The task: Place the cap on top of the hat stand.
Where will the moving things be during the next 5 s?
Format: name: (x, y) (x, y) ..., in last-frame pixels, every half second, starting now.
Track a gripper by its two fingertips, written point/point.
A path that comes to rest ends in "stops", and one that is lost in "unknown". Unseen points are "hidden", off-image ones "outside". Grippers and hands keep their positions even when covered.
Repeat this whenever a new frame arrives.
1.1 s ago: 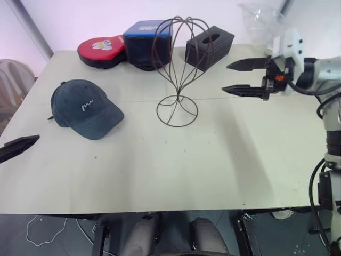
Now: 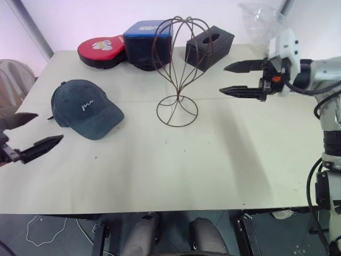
dark teal baseball cap: (86, 109) (86, 109) (86, 109) (86, 109) (86, 109) (87, 108) (89, 106) (91, 106) (92, 106) (92, 107) (88, 102)
left gripper: (38, 115)/(63, 136) (62, 121)/(86, 141) (84, 127)/(107, 145) (90, 125)/(110, 140) (87, 125)/(105, 139) (83, 124)/(99, 137) (83, 121)/(97, 134) (87, 121)/(97, 132) (92, 124)/(96, 129) (95, 127)/(97, 129) (91, 125)/(93, 126)
right gripper: (223, 69)/(219, 90) (221, 71)/(216, 92) (218, 73)/(214, 93) (217, 75)/(213, 95) (217, 76)/(213, 96) (216, 75)/(213, 95) (217, 74)/(213, 94) (219, 74)/(214, 94) (220, 74)/(215, 94) (224, 71)/(219, 92) (222, 71)/(217, 92)

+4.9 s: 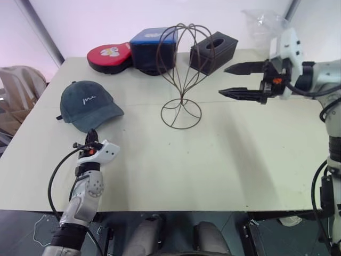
dark teal baseball cap: (89, 106) (83, 86) (69, 35) (115, 21) (160, 7) (183, 3) (182, 11) (184, 26) (186, 45) (187, 59) (188, 62)
left gripper: (92, 129)/(94, 130) (86, 110)/(88, 112) (74, 65)/(77, 67) (104, 40)/(107, 42) (134, 15)/(137, 17) (149, 12)/(152, 15) (150, 35)/(152, 38) (152, 55)/(154, 58) (155, 77)/(156, 79) (156, 95)/(158, 98) (156, 98)/(160, 105)
right gripper: (223, 71)/(218, 92) (217, 70)/(213, 91) (217, 72)/(213, 93) (230, 65)/(224, 84) (244, 58)/(235, 76) (263, 36)/(254, 51) (283, 23)/(279, 35) (282, 33)/(277, 45) (274, 47)/(269, 60) (269, 56)/(263, 70) (267, 57)/(260, 71)

